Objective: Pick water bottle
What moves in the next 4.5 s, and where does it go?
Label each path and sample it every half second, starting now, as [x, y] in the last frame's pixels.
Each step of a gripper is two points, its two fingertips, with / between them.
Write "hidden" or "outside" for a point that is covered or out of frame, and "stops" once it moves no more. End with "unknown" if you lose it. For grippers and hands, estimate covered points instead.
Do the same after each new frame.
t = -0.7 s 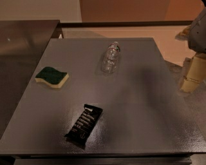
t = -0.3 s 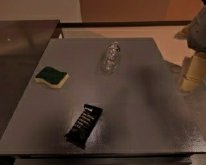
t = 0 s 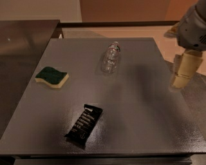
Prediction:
clear plastic water bottle: [111, 58] [111, 58] [111, 58] [111, 58] [111, 58] [111, 58] [111, 58] [111, 58] [110, 56] [108, 52]
robot gripper: [165, 35]/[174, 90] [140, 32]/[158, 81] [123, 32]/[148, 74] [110, 32]/[142, 68] [98, 33]/[135, 62] [93, 39]/[132, 60] [92, 46]/[131, 59] [100, 53]/[123, 60] [103, 53]/[119, 58] [103, 48]/[117, 53]

